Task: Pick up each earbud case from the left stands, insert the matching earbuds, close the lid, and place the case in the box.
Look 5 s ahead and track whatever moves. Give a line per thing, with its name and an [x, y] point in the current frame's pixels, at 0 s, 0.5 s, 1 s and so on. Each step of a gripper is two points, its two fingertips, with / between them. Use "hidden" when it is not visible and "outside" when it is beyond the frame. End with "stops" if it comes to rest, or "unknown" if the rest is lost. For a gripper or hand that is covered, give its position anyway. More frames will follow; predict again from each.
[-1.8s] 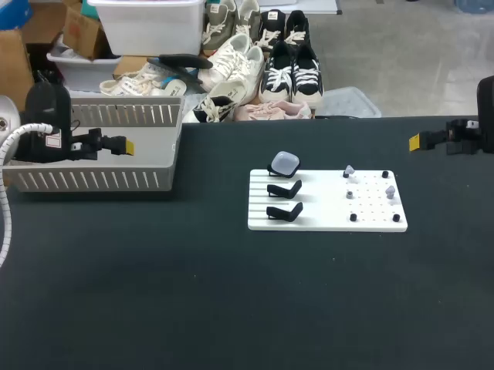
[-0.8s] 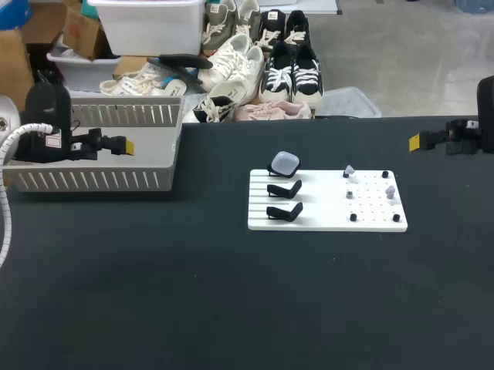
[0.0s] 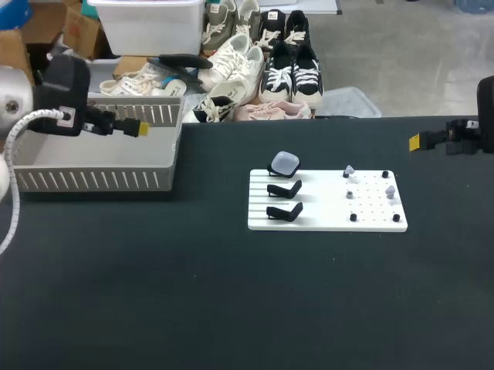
robot's left gripper: [115, 119]/[146, 129] [151, 98]/[168, 123] [192, 111]/[197, 140] [227, 127]/[227, 154] [248, 139]/[244, 165] [265, 145]/[261, 169] [273, 152]/[271, 166] [276, 154]/[274, 171] [280, 156]/[278, 172] [282, 157]/[280, 170] [283, 160]/[282, 168]

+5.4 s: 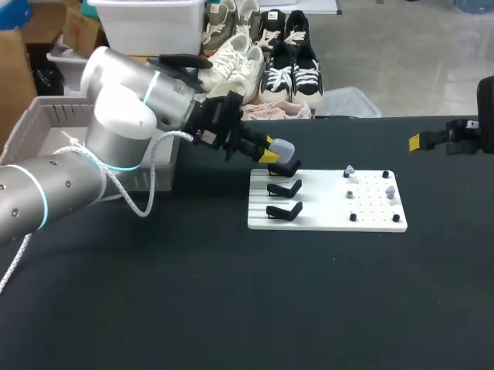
lavender earbud case: [280, 150] [276, 140] [275, 146] [274, 153] [273, 158] [284, 162] [295, 165] [298, 166] stops
robot's left gripper: [278, 150]/[277, 158] [275, 138]/[272, 147] [278, 154]/[276, 163] [271, 158]/[270, 167] [270, 158]/[270, 167] [283, 164]/[283, 175] [293, 164]/[292, 175] [297, 163]/[296, 174] [297, 166]/[297, 177] stops
robot's right gripper: [412, 146]/[447, 148] [412, 146]/[447, 148] [412, 146]/[447, 148] [412, 146]/[447, 148] [412, 146]/[447, 148] [412, 146]/[447, 148] [402, 150]/[435, 145] [360, 173]/[392, 153] [325, 186]/[358, 164] [314, 185]/[348, 165] [306, 180]/[341, 162]

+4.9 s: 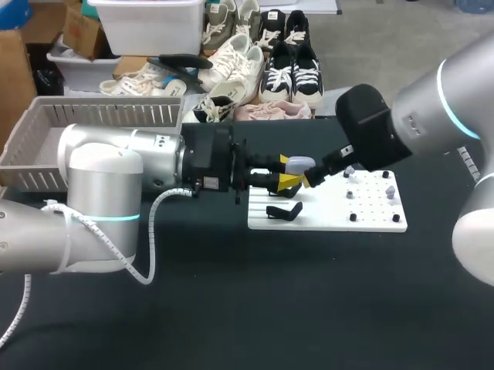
robot's right gripper: [306, 181]/[341, 162] [305, 177]/[340, 159] [305, 174]/[340, 157] [305, 165]/[341, 148] [320, 142]/[357, 121] [382, 179]/[424, 153] [383, 191]/[426, 168] [374, 193]/[417, 173] [383, 193]/[407, 183] [384, 193]/[402, 186] [385, 192]/[400, 186]

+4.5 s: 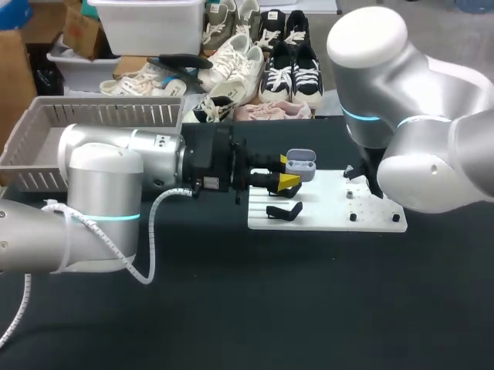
lavender earbud: hidden hidden hidden hidden hidden hidden hidden [362, 156] [338, 157] [328, 156] [318, 154]
robot's right gripper: [384, 193]/[402, 186] [385, 192]/[400, 186] [386, 192]/[399, 187] [388, 194]/[398, 190] [388, 194]/[398, 190] [390, 191]/[397, 188] [387, 180]/[395, 177] [358, 160]/[366, 156] [331, 161]/[340, 157] [324, 160]/[333, 156] [315, 161]/[324, 160]

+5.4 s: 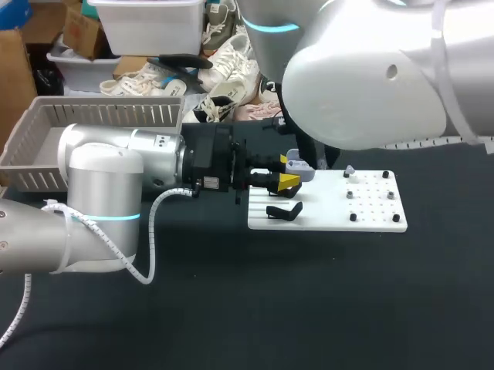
lavender earbud: [321, 164] [316, 156] [310, 148] [302, 144] [301, 146] [302, 152] [303, 156] [304, 159] [305, 161] stops
robot's right gripper: [320, 165]/[330, 164] [319, 159]/[329, 159] [311, 149]/[320, 151] [303, 145]/[310, 147] [301, 149]/[309, 151] [301, 154]/[308, 155] [303, 157]/[311, 159] [304, 160]/[312, 161] [305, 162]/[312, 164] [305, 165]/[312, 166] [298, 154]/[317, 158]

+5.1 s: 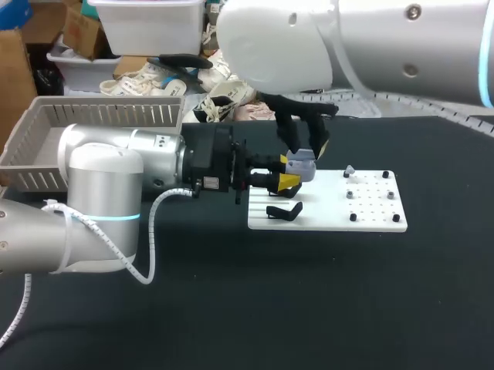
robot's right gripper: [299, 151]/[319, 156] [322, 126]/[348, 130] [350, 121]/[382, 130] [348, 145]/[374, 154] [349, 157]/[366, 163] [347, 163]/[368, 169] [341, 168]/[361, 173] [343, 168]/[361, 174] [346, 169]/[359, 175] stops

